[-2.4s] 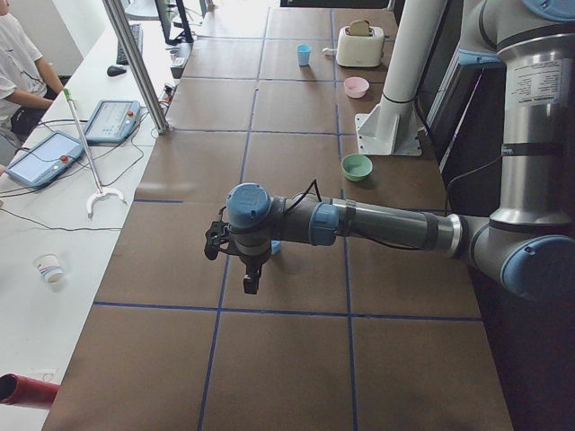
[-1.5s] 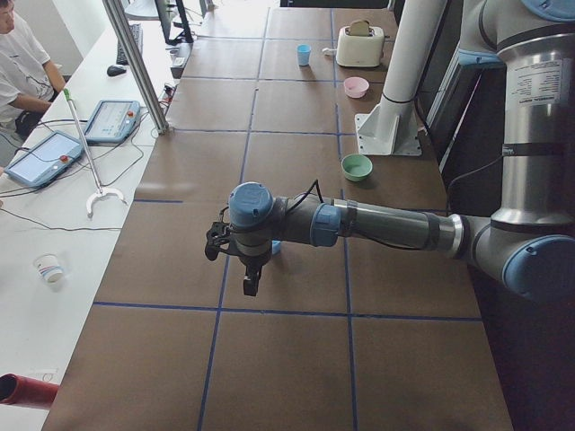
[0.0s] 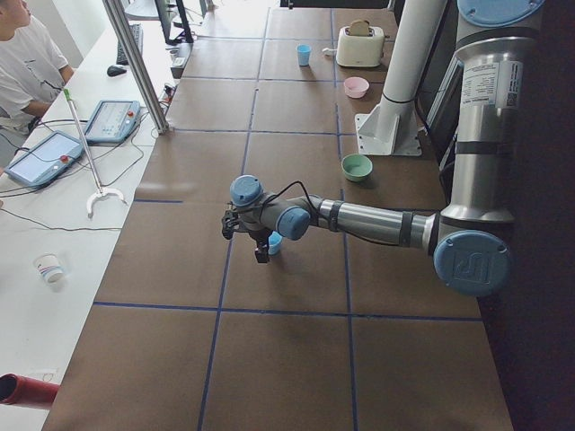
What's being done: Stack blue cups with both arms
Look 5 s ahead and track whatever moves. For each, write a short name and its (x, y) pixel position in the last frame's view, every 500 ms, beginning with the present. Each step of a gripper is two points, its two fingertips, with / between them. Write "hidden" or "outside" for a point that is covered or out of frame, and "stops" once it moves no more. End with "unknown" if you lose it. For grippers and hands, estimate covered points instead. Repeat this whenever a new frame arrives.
light blue cup: (273, 242) (271, 225) (268, 208) (274, 179) (283, 146) (290, 122) stops
robot's left gripper: (268, 260)/(270, 236) (272, 265)/(274, 247) (266, 229)/(267, 229) (281, 153)/(281, 153) (294, 126)/(294, 126) (292, 126)/(292, 126) (291, 128)/(291, 127) (288, 128)/(287, 117) (283, 128)/(280, 111) stops
robot's right gripper: (290, 10)/(288, 4) (291, 13)/(288, 6) (291, 14)/(287, 8) (290, 17)/(286, 11) (290, 20)/(286, 14) (290, 22)/(286, 16) (288, 22)/(284, 16) (288, 24)/(283, 19) (292, 35)/(290, 30) (299, 45)/(297, 40) (303, 52)/(301, 47)

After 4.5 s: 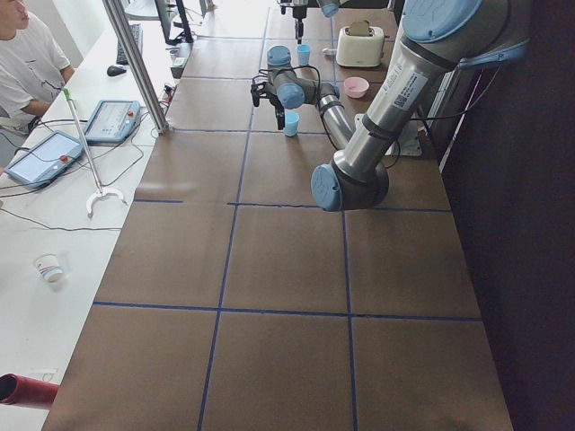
light blue cup: (304, 55) (304, 55) (300, 56) (297, 57) (294, 70) (292, 90) (290, 109) (290, 115) (290, 119) stops
robot's left gripper: (281, 129)/(279, 112) (282, 129)/(280, 112) (283, 130)/(280, 112) (280, 126)/(278, 107) (271, 124)/(268, 104) (270, 126)/(266, 105) (270, 125)/(266, 105) (270, 125)/(267, 105) (270, 133)/(267, 113) (264, 181)/(268, 161) (233, 230)/(245, 208)
robot's right gripper: (299, 45)/(297, 40) (303, 52)/(301, 47) (303, 54)/(303, 52) (295, 57)/(295, 57) (291, 87)/(291, 87) (293, 98)/(294, 98) (294, 104)/(294, 104) (294, 107)/(295, 106) (288, 100)/(292, 94) (280, 58)/(283, 52) (275, 29)/(274, 21)

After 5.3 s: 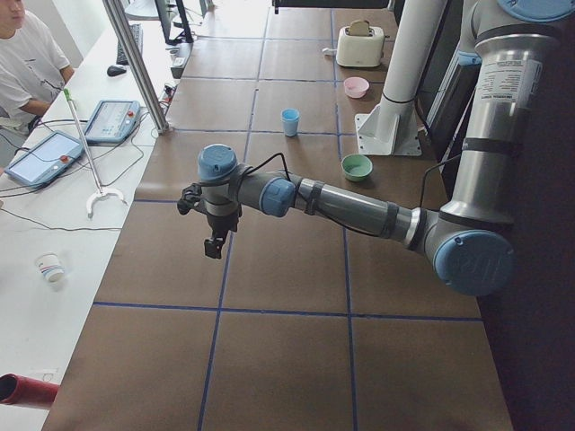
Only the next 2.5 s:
robot's left gripper: (220, 257)/(234, 232) (225, 270)/(238, 243) (229, 280)/(239, 250) (228, 285)/(238, 255) (226, 282)/(237, 252) (227, 287)/(238, 257)

